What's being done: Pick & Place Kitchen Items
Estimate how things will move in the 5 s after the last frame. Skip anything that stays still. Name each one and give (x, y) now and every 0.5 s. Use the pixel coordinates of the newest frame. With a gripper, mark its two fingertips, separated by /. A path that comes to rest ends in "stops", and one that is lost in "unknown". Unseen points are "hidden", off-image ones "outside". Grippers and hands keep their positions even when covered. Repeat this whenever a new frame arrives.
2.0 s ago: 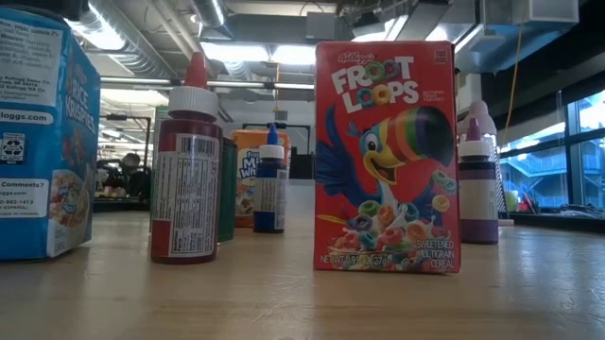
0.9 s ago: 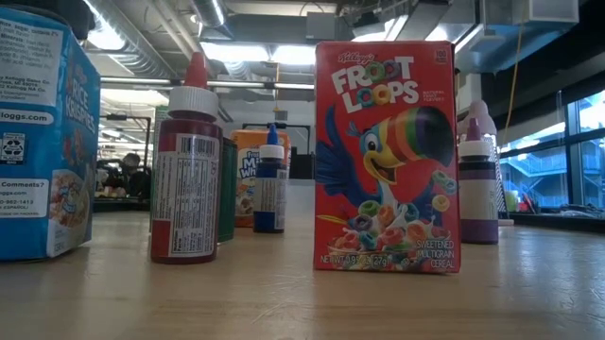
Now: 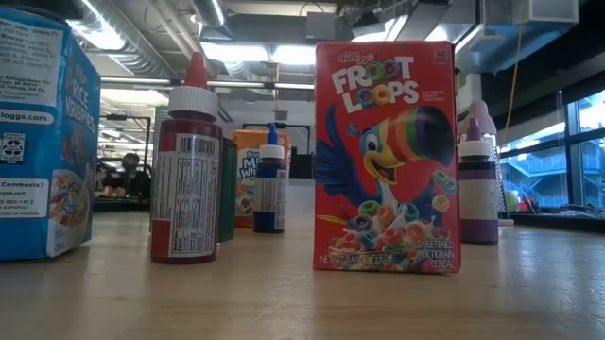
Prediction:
glass spice jar with green herbs: hidden (152, 46) (238, 68) (291, 112) (314, 124) (310, 156) (313, 178) (315, 186) stops
robot's left gripper: (51, 67)/(26, 57) (159, 27)/(154, 21) (270, 39)/(269, 34) (304, 101)/(301, 96) (314, 111)/(311, 105) (311, 138)/(307, 132) (318, 156)/(314, 152) (316, 168)/(311, 165) (316, 168)/(310, 165) (321, 157)/(316, 153) (309, 129)/(306, 120)

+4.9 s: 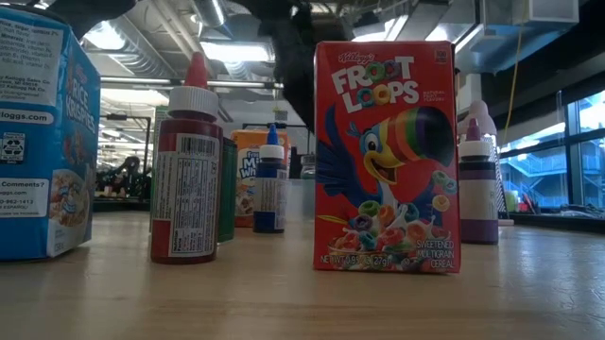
robot's left gripper: (318, 136)/(314, 130) (282, 110)/(280, 95) (273, 41)/(266, 19) outside (187, 14)/outside (166, 26)/outside (163, 11)/outside stops
robot's right gripper: outside outside outside outside outside outside outside/(383, 48) (428, 30)/(379, 86) (432, 86)/(381, 128) (422, 88)/(378, 128) (401, 102)/(379, 124)

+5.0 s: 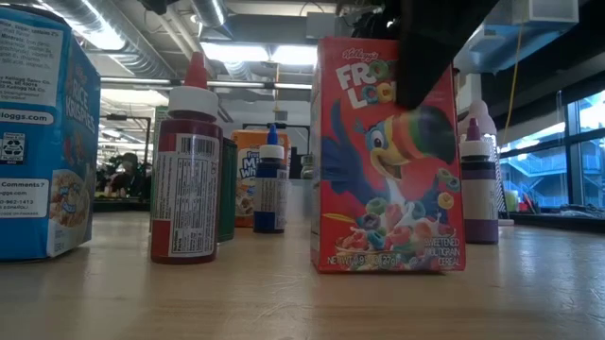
red Froot Loops cereal box: (389, 156) (370, 89) (372, 11) (382, 2) (358, 0) (367, 8) (390, 51) (414, 94) (415, 134) (411, 161) (410, 168)
robot's left gripper: (160, 13)/outside (157, 14)/outside (157, 14)/outside (157, 14)/outside (159, 16)/outside (161, 19)/outside (161, 19)/outside (161, 21)/outside stops
robot's right gripper: (401, 102)/(379, 124) (384, 37)/(368, 67) outside outside outside outside (403, 36)/(399, 42) (421, 83)/(418, 87) (417, 125)/(414, 128) (413, 150)/(411, 152) (411, 158)/(409, 159)

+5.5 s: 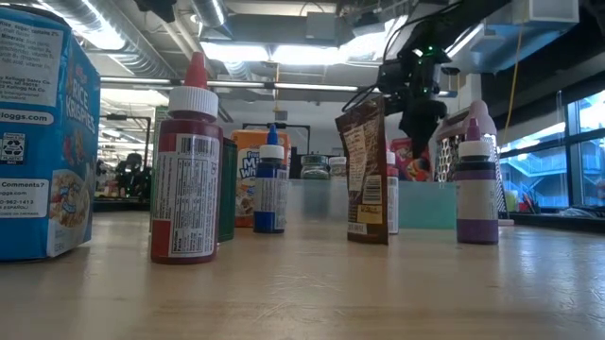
red Froot Loops cereal box: (410, 171) (410, 179) (410, 187) stops
robot's left gripper: (170, 21)/outside (170, 21)/outside (171, 21)/outside (171, 21)/outside (170, 21)/outside (169, 22)/outside (171, 21)/outside (172, 21)/outside outside outside outside
robot's right gripper: (414, 160)/(411, 161) (412, 171)/(410, 172) (409, 171)/(407, 172) (410, 172)/(408, 171) (407, 148)/(406, 148) (400, 81)/(399, 84) (408, 4)/(403, 25) outside outside outside outside

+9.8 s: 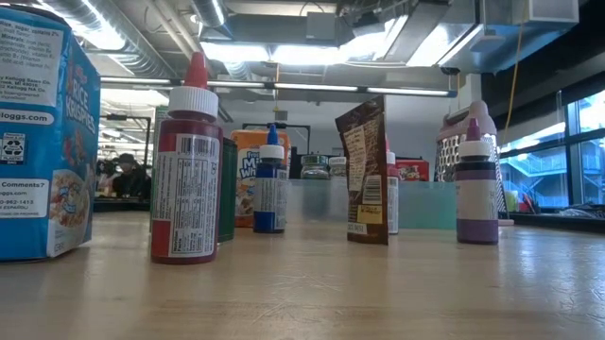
dark pink food coloring bottle: hidden hidden hidden hidden hidden hidden (177, 8) (196, 37) hidden hidden hidden
robot's left gripper: outside outside outside outside outside outside outside (209, 36)/(203, 29) (214, 87)/(206, 84) (213, 127)/(205, 125) (213, 135)/(204, 134)

